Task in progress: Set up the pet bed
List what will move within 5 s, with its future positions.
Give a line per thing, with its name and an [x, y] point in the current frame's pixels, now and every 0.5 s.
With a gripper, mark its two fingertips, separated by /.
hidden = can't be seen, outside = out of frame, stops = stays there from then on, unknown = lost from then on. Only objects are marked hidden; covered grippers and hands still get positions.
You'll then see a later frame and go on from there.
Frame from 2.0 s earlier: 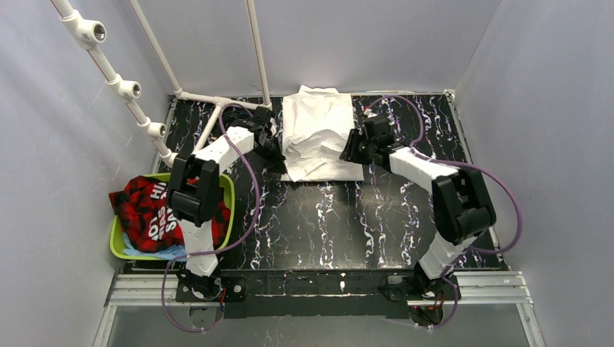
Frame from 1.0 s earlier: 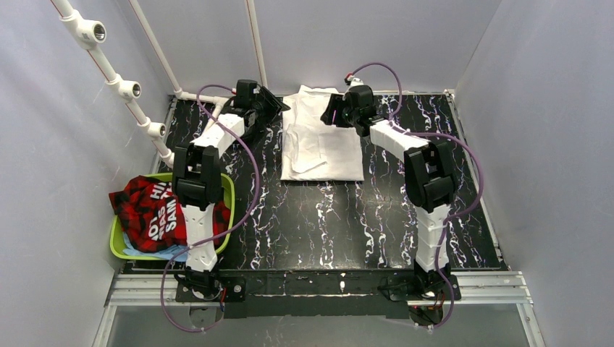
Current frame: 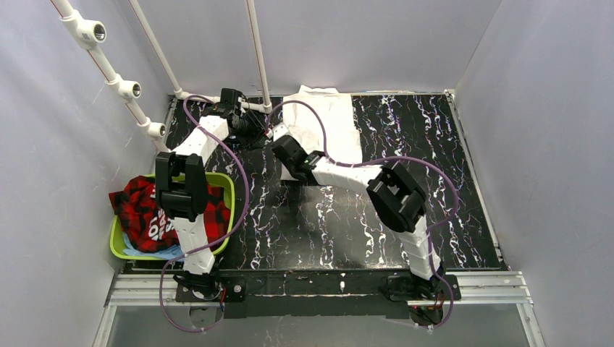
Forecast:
white collared shirt: [320, 136] [320, 136] [320, 136] [320, 136] [320, 136] [320, 136] [320, 136] [320, 150] [320, 179] [322, 183] [329, 186]
robot's left gripper: [262, 146]/[270, 140] [261, 152]/[270, 145] [265, 154]/[279, 144] [276, 145]/[294, 137] [291, 139]/[292, 138] [274, 151]/[285, 145] [264, 145]/[285, 139] [260, 165]/[284, 161] [247, 173]/[273, 168] [255, 188]/[277, 182] [260, 184]/[282, 178]
robot's right gripper: [299, 160]/[299, 160] [313, 128]/[326, 118] [336, 125]/[355, 123] [307, 144]/[319, 146] [312, 132]/[316, 132] [320, 126]/[329, 126] [340, 146]/[345, 147] [335, 184]/[339, 186] [317, 152]/[333, 155] [363, 168]/[373, 168] [381, 194]/[387, 196]

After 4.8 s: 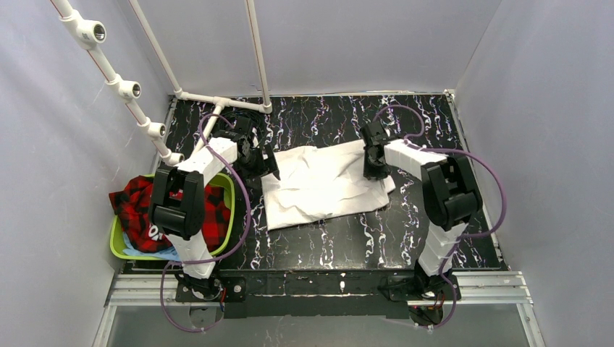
white collared shirt: [325, 184] [334, 189] [335, 190] [334, 187] [332, 181] [331, 176] [313, 171] [304, 169] [305, 167] [310, 173] [313, 176]
robot's left gripper: [255, 187]/[278, 181] [265, 184]/[284, 177] [268, 182]/[286, 176] [268, 186]/[286, 180] [275, 188]/[287, 180] [282, 178]/[287, 172] [273, 165]/[274, 165] [253, 157]/[254, 156] [262, 145]/[264, 145] [281, 148]/[283, 148] [323, 178]/[340, 178]
robot's right gripper: [371, 178]/[378, 179] [369, 176]/[379, 179] [321, 182]/[330, 184] [331, 180]/[331, 180] [329, 170]/[329, 170] [328, 169]/[328, 169] [333, 169]/[346, 170] [365, 168]/[378, 171] [357, 178]/[363, 180] [344, 178]/[349, 180] [343, 179]/[347, 181]

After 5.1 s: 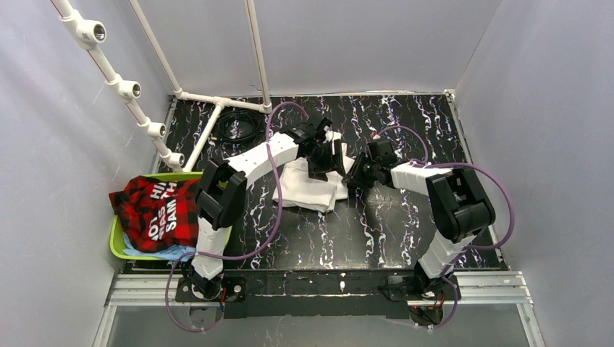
white collared shirt: [314, 177] [314, 172] [315, 171] [312, 171] [314, 175] [324, 184] [333, 184] [334, 182] [332, 182] [330, 184] [321, 179]
robot's left gripper: [326, 178]/[343, 176] [303, 156]/[319, 154] [284, 169]/[297, 168] [283, 171]/[295, 170] [282, 171]/[294, 170] [288, 167]/[299, 165] [298, 180]/[308, 178] [310, 202]/[319, 202] [313, 167]/[323, 166] [320, 161]/[328, 159] [297, 175]/[305, 174]
robot's right gripper: [343, 180]/[348, 183] [341, 167]/[359, 172] [330, 159]/[341, 161] [327, 162]/[335, 165] [328, 167]/[328, 167] [350, 187]/[350, 187] [357, 170]/[369, 174] [339, 161]/[343, 162] [340, 142]/[346, 143] [343, 204]/[344, 204] [360, 183]/[362, 183]

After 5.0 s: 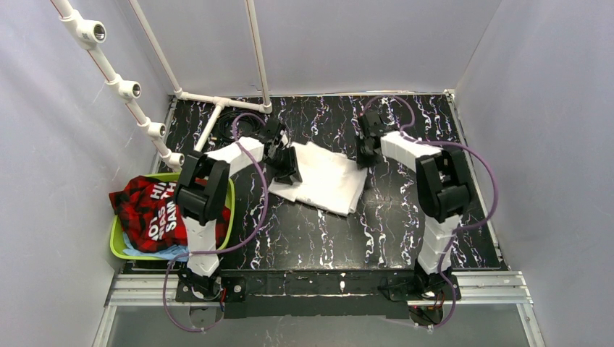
white collared shirt: [320, 178] [307, 181] [305, 181] [303, 182] [299, 182] [329, 174] [370, 163] [386, 146] [326, 178] [331, 184] [345, 188]
robot's left gripper: [290, 183]/[299, 182] [271, 173]/[290, 171] [258, 182]/[268, 181] [260, 186]/[262, 186] [259, 186]/[262, 185] [250, 171]/[273, 165] [258, 159]/[280, 152] [259, 156]/[280, 149] [240, 161]/[265, 152] [237, 163]/[263, 154] [232, 171]/[259, 162]
robot's right gripper: [360, 166]/[361, 166] [356, 163]/[374, 170] [345, 181]/[356, 188] [330, 177]/[338, 181] [322, 181]/[322, 181] [351, 171]/[351, 171] [407, 142]/[407, 142] [396, 123]/[396, 123] [317, 183]/[317, 183] [317, 190]/[317, 190] [322, 184]/[322, 184]

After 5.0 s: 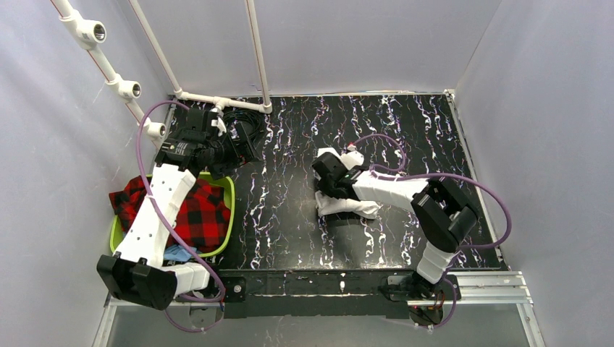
white collared shirt: [345, 188] [328, 191] [310, 194] [303, 196] [306, 195] [311, 192] [307, 193] [304, 194] [304, 191] [313, 181] [315, 185]
robot's left gripper: [233, 169]/[259, 160] [215, 185]/[245, 176] [232, 191]/[260, 181] [261, 206]/[287, 198] [270, 205]/[288, 199] [287, 198]/[288, 197] [299, 173]/[300, 172] [263, 199]/[265, 199] [266, 200]/[268, 200] [277, 191]/[278, 191] [276, 192]/[277, 192]
robot's right gripper: [324, 186]/[324, 186] [279, 191]/[293, 198] [271, 178]/[292, 183] [331, 158]/[353, 164] [323, 174]/[341, 180] [315, 179]/[326, 189] [322, 125]/[330, 134] [344, 177]/[363, 184] [313, 178]/[325, 186] [323, 146]/[329, 151] [350, 177]/[366, 184]

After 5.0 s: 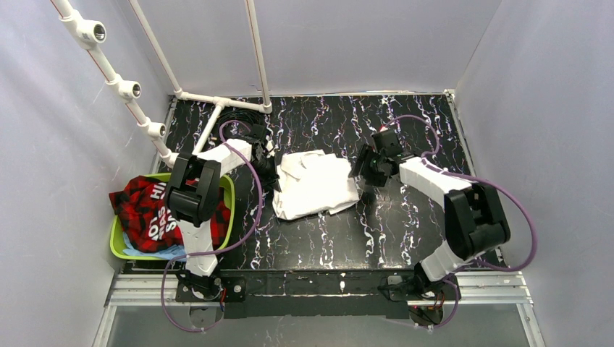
robot's left gripper: [276, 192]/[278, 192] [256, 187]/[275, 186] [288, 184]/[291, 183] [262, 206]/[275, 206] [274, 167]/[283, 166] [274, 172]/[283, 171] [278, 176]/[281, 175] [275, 168]/[279, 168] [276, 178]/[285, 177] [279, 170]/[287, 168] [281, 176]/[288, 174]
robot's right gripper: [350, 175]/[365, 181] [341, 172]/[356, 175] [340, 196]/[347, 196] [346, 199]/[362, 202] [347, 170]/[362, 175] [343, 177]/[359, 182] [345, 174]/[345, 174] [347, 164]/[347, 164] [349, 171]/[352, 172] stops

